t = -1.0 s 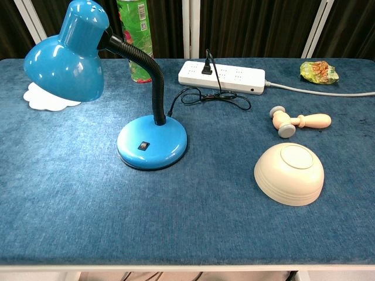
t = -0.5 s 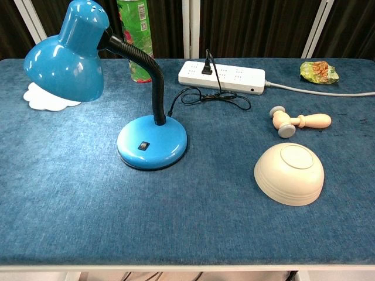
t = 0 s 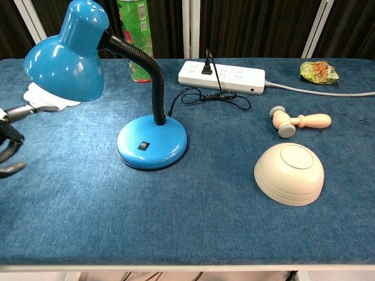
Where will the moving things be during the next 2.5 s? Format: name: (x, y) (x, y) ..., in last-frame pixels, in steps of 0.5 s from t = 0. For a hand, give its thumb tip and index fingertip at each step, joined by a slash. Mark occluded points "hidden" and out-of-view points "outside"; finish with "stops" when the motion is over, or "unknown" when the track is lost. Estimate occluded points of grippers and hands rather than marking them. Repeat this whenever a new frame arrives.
five-fingered robot hand: (26, 165)/(58, 109) (79, 168)/(112, 127) (100, 177)/(133, 142) (109, 180)/(143, 148) (113, 177)/(145, 147) (113, 176)/(145, 146)

